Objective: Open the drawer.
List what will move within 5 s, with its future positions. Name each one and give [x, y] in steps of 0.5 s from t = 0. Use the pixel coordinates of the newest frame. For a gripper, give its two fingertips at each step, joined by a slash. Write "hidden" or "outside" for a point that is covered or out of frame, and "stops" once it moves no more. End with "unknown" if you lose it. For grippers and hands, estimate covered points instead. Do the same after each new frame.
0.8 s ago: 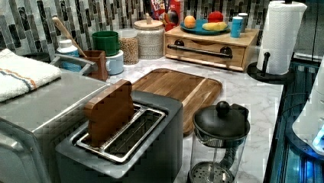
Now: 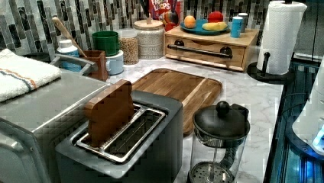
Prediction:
wooden drawer with black handle: [209, 48] [209, 48] [209, 48] [209, 48] [209, 48] [209, 48] [209, 48] [209, 48] [209, 48] [208, 48] [203, 53]
black robot gripper: [146, 14]/[173, 9] [158, 27]/[177, 20] [170, 35]/[183, 26] [181, 35]/[191, 27] [180, 34]/[190, 26] [182, 43]/[192, 34] [190, 57]/[198, 49] [192, 64]/[201, 56] [190, 63]/[201, 55] [189, 63]/[201, 55] [182, 69]/[193, 60]

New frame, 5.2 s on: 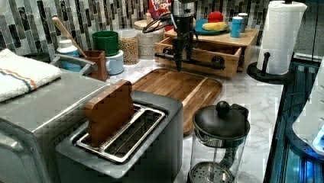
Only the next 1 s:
wooden drawer with black handle: [200, 55] [195, 59] [193, 61]
black robot gripper: [179, 71]/[189, 62] [171, 77]/[183, 67] [168, 79]/[182, 69]

